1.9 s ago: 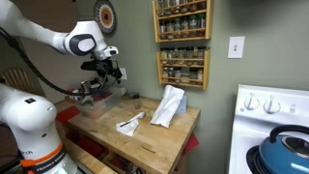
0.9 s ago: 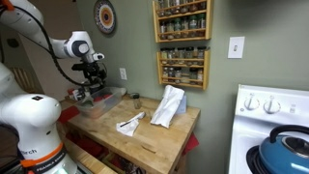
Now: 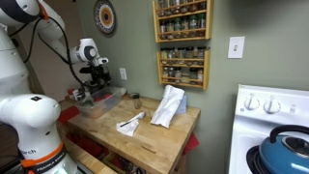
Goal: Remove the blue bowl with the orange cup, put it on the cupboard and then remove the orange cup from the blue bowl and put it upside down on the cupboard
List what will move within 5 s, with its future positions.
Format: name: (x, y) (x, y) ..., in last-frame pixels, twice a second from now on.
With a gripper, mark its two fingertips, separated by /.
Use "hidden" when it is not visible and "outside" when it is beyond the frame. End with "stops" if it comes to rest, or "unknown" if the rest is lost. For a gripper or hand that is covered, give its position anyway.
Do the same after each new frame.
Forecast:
blue bowl: (106, 98) (106, 98) (106, 98) (106, 98) (106, 97) (108, 94) (112, 87) (115, 84) (115, 94) (113, 107) (119, 113)
orange cup: (106, 96) (106, 96) (106, 96) (106, 96) (106, 95) (108, 92) (111, 85) (115, 82) (114, 92) (113, 105) (119, 111)
gripper: (109, 85)/(100, 85) (106, 91)/(101, 88) (104, 95)/(102, 92) (109, 99)/(108, 95) (111, 100)/(110, 98) (110, 98)/(110, 97) (113, 87)/(113, 87) (120, 82)/(119, 82) (120, 93)/(119, 93) (118, 107)/(117, 107) (121, 114)/(120, 114)

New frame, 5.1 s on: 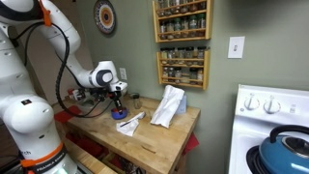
blue bowl: (119, 114) (121, 114) (121, 114) (121, 114) (122, 114) (122, 115) (122, 115) (122, 115) (122, 115) (123, 114) (129, 113)
orange cup: (119, 112) (122, 113) (122, 113) (122, 113) (122, 113) (122, 113) (121, 109) (116, 108) (105, 112) (109, 116) (115, 114)
gripper: (121, 114)/(121, 114) (124, 110)/(123, 107) (120, 109)/(117, 104) (119, 111)/(118, 109) (120, 111)/(119, 110) (120, 114)/(119, 112) (121, 107)/(121, 107) (114, 103)/(114, 103) (102, 108)/(102, 108) (106, 113)/(106, 113) (113, 111)/(113, 111)

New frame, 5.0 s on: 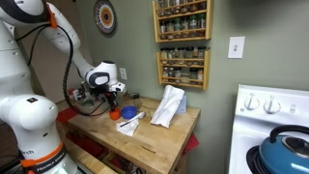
orange cup: (115, 114) (113, 112) (110, 110) (108, 114) (110, 116) stops
gripper: (113, 111)/(113, 111) (111, 108)/(111, 108) (108, 105)/(108, 105) (108, 109)/(108, 109) (113, 115)/(112, 108) (121, 110)/(119, 100) (119, 108)/(116, 100) (116, 113)/(115, 106) (114, 114)/(115, 106) (108, 115)/(110, 107) (104, 119)/(107, 111)

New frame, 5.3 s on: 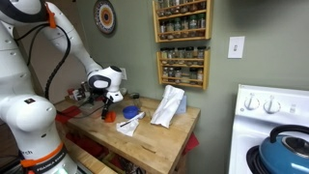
orange cup: (110, 117) (109, 116) (108, 115) (107, 114) (104, 113) (103, 115) (106, 116) (109, 117) (112, 118) stops
gripper: (103, 119)/(106, 111) (105, 121)/(107, 112) (106, 120)/(107, 113) (101, 117)/(104, 109) (100, 117)/(104, 110) (98, 118)/(103, 110) (98, 115)/(104, 109) (100, 115)/(108, 109) (104, 115)/(112, 106) (107, 109)/(111, 100) (108, 103)/(108, 93)

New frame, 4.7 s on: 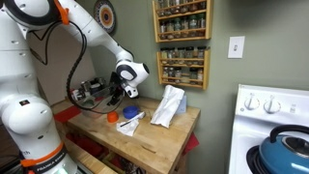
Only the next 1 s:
gripper: (108, 106)/(110, 96) (111, 101)/(108, 93) (121, 101)/(114, 93)

